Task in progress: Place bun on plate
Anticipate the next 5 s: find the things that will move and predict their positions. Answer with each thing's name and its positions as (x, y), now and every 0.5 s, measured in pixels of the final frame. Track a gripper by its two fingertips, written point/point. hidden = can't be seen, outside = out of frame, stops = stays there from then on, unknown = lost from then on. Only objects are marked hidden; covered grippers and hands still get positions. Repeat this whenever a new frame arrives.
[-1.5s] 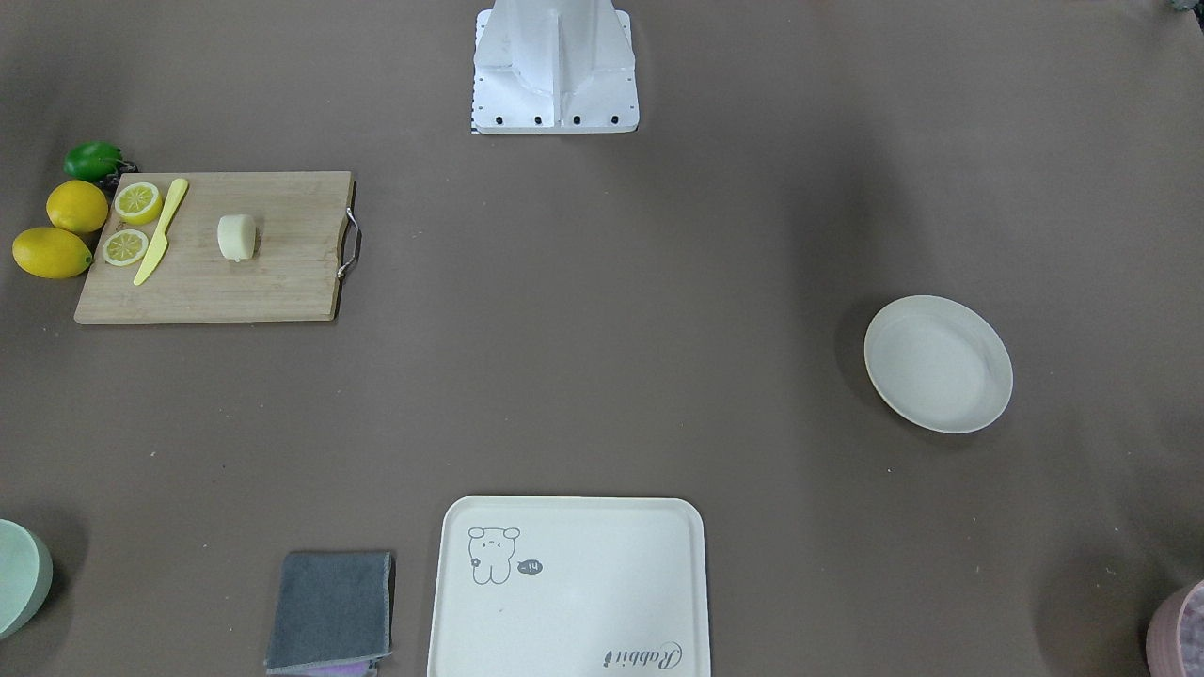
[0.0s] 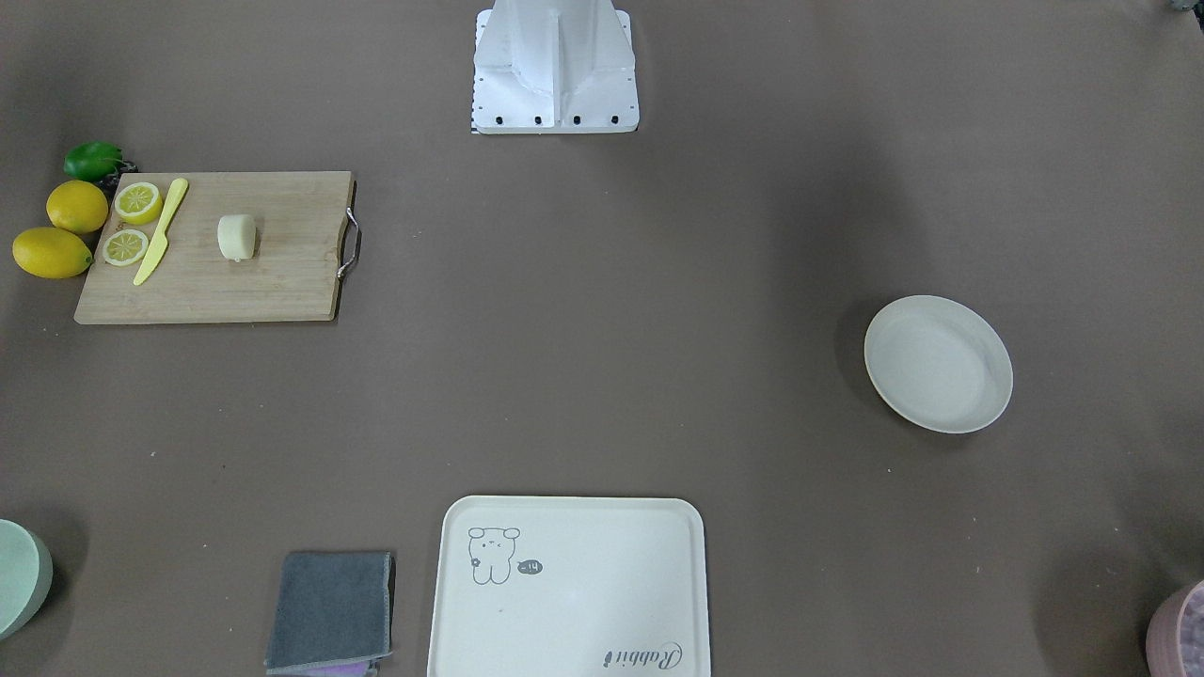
round white plate: (939, 363) (939, 363) (939, 363) (939, 363) (939, 363) (939, 363) (939, 363) (936, 363) (931, 363) (830, 350) (722, 337)
robot's left gripper: outside outside outside outside/(1175, 278) (1116, 345)/(1052, 324) (1048, 358)/(993, 338) (1033, 367)/(987, 352) (1022, 369)/(987, 357) (1006, 373)/(979, 363) (966, 382)/(963, 381) (830, 356)/(828, 355)
robot's right gripper: outside outside outside outside outside (33, 264)/outside (46, 270)/outside stops

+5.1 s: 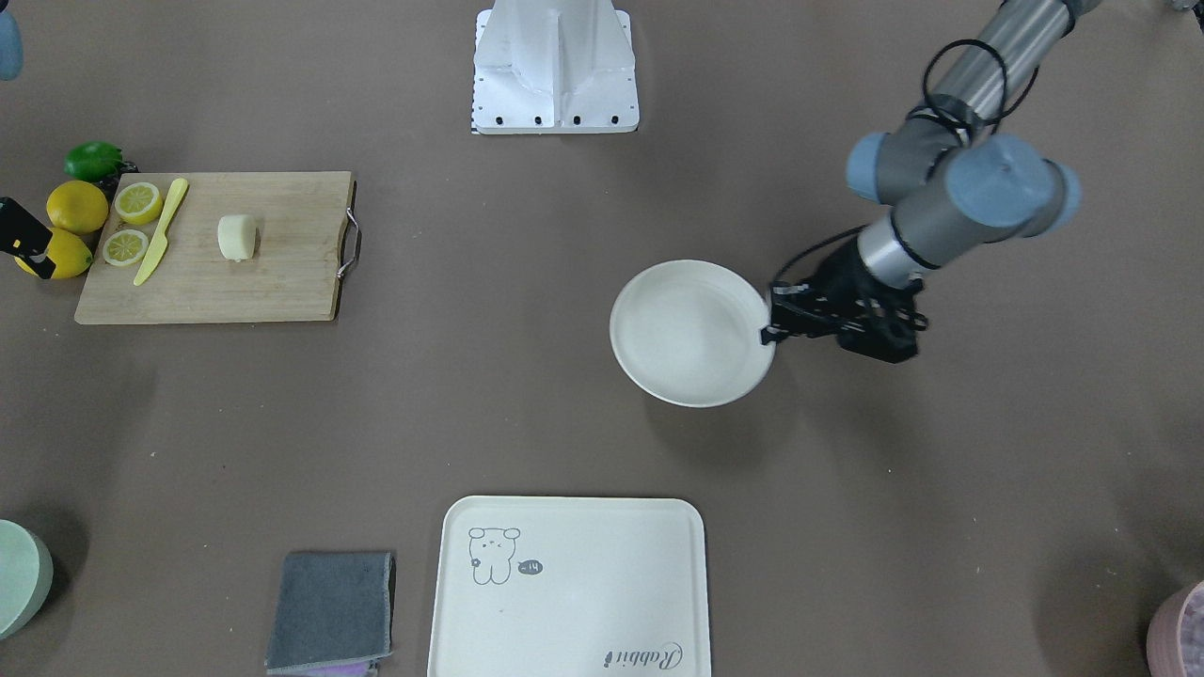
round white plate: (692, 333) (627, 313) (564, 293) stops
pale steamed bun: (237, 237) (237, 237) (237, 237) (237, 237) (237, 237) (237, 237) (237, 237) (237, 237) (237, 237) (260, 245) (322, 255)
robot's left gripper: (767, 341)/(763, 340) (646, 300)/(644, 299) (655, 296)/(626, 287) (776, 322)/(717, 309) (969, 353)/(904, 335) (1098, 356)/(1027, 336) (1108, 355)/(1036, 334) (1108, 355)/(1036, 335) (1107, 356)/(1035, 335) (1123, 356)/(1051, 337) outside/(1181, 321)
robot's right gripper: (47, 272)/outside (47, 272)/outside (61, 277)/outside (138, 279)/(68, 279) (197, 269)/(128, 266) (252, 251)/(185, 246) (282, 237)/(216, 238) (275, 236)/(211, 238) (264, 244)/(220, 244) (260, 248)/(251, 248) (331, 259)/(325, 259)

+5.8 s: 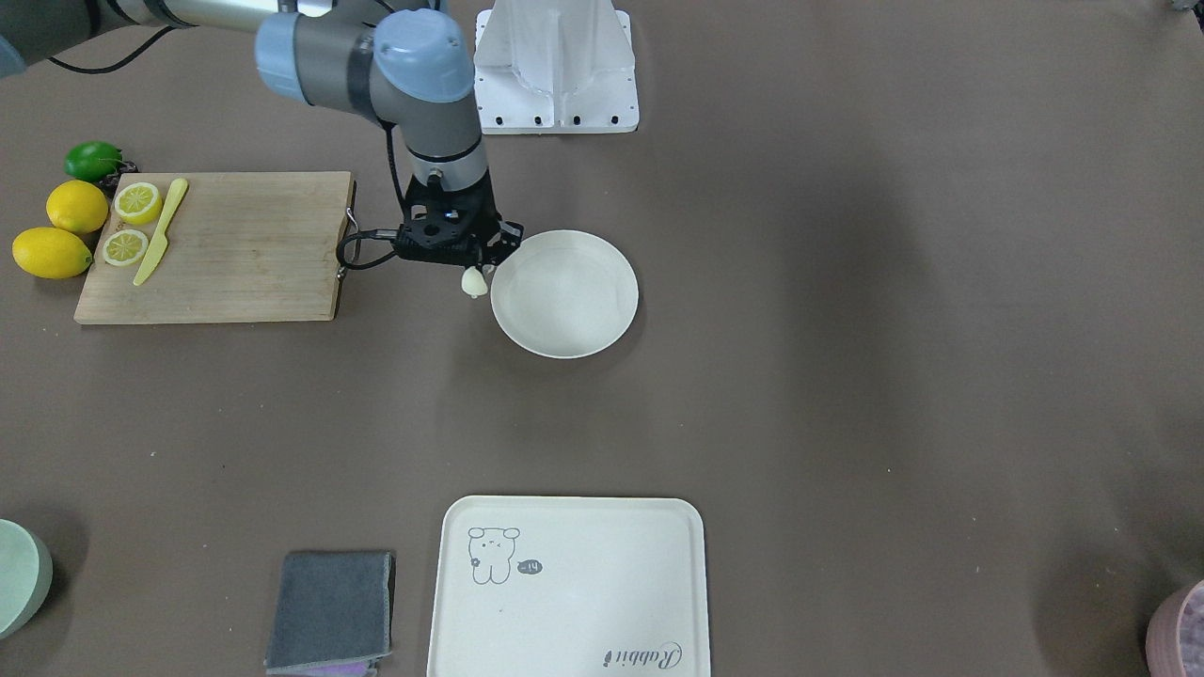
pale steamed bun: (474, 276) (560, 276) (582, 278) (596, 281) stops
robot's right gripper: (480, 280)/(474, 279) (569, 284)/(561, 283) (602, 273)/(552, 266) (604, 280)/(539, 271) (574, 305)/(505, 295) (416, 333)/(340, 326) (143, 346)/(56, 348) outside outside outside outside

